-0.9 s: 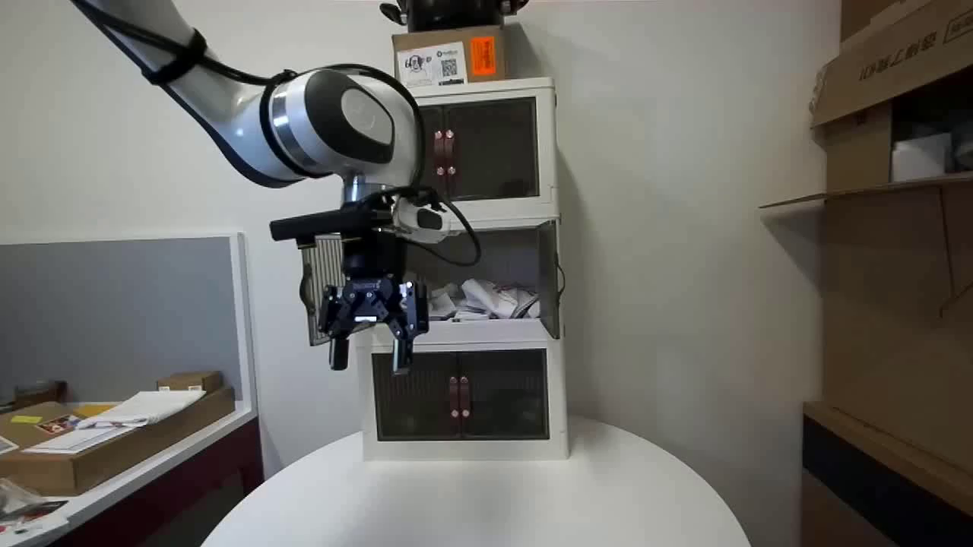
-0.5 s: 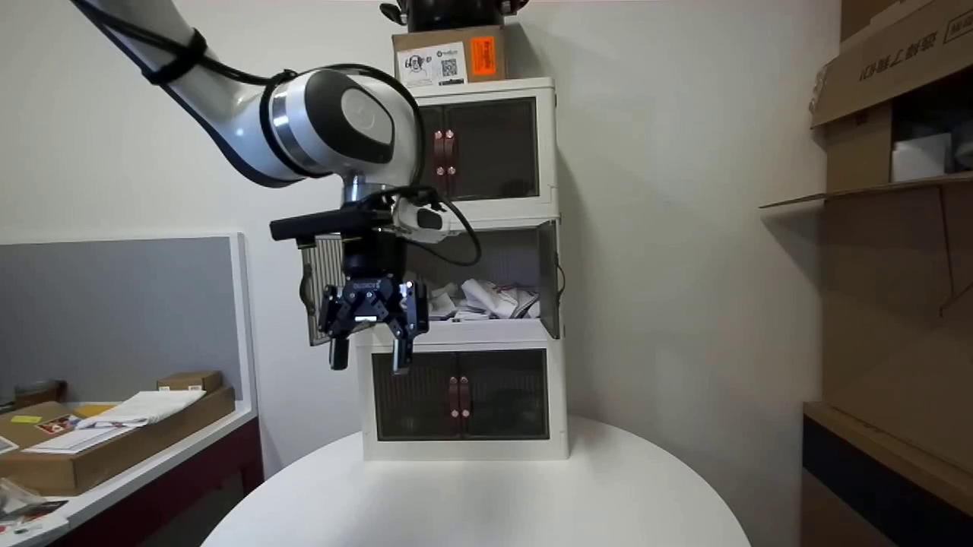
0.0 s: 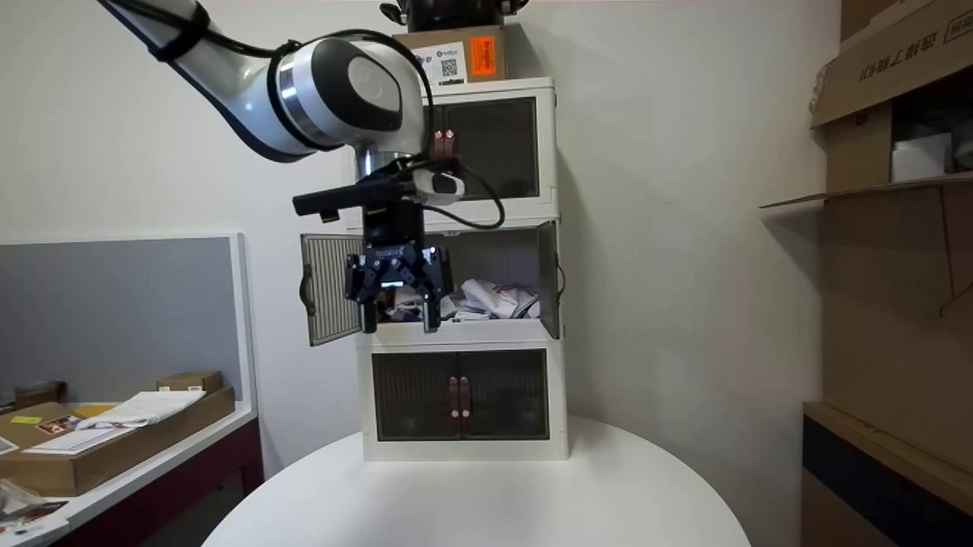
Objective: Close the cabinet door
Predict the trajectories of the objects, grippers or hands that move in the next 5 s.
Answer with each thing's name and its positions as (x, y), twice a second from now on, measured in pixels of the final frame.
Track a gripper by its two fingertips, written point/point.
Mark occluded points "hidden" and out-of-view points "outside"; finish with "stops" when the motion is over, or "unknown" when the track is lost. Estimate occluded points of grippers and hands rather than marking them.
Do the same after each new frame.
translucent cabinet door with brown handle: (550, 280) (550, 280) (550, 280) (550, 280) (550, 280) (550, 280) (546, 280) (531, 279) (518, 278) (513, 278) (505, 277)
gripper: (432, 335)/(375, 336) (492, 241)/(427, 254) (531, 199)/(469, 213) (567, 204)/(510, 215) (567, 197)/(516, 209) (582, 216)/(532, 225) (562, 241)/(514, 248) (529, 252)/(483, 259) (506, 252)/(459, 262) (496, 256)/(450, 267) (473, 257)/(429, 267)

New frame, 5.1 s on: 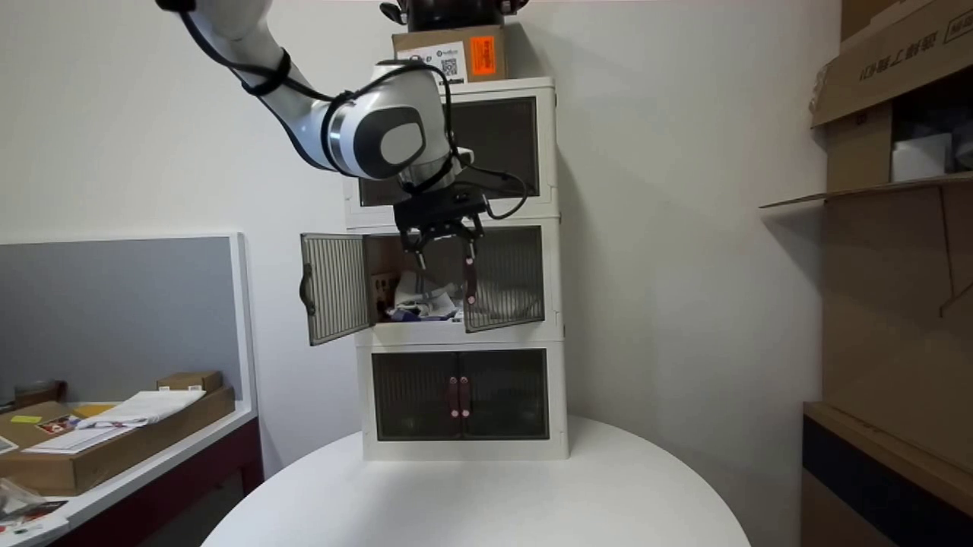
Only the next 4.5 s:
gripper: (472, 257)/(428, 267) (468, 258)/(424, 265) (473, 253)/(432, 260) (478, 254)/(439, 261) (479, 262)/(441, 268) (477, 265)/(438, 270) (469, 283)/(426, 285) (442, 325)/(394, 322) (404, 366)/(353, 358) (395, 371)/(344, 362)

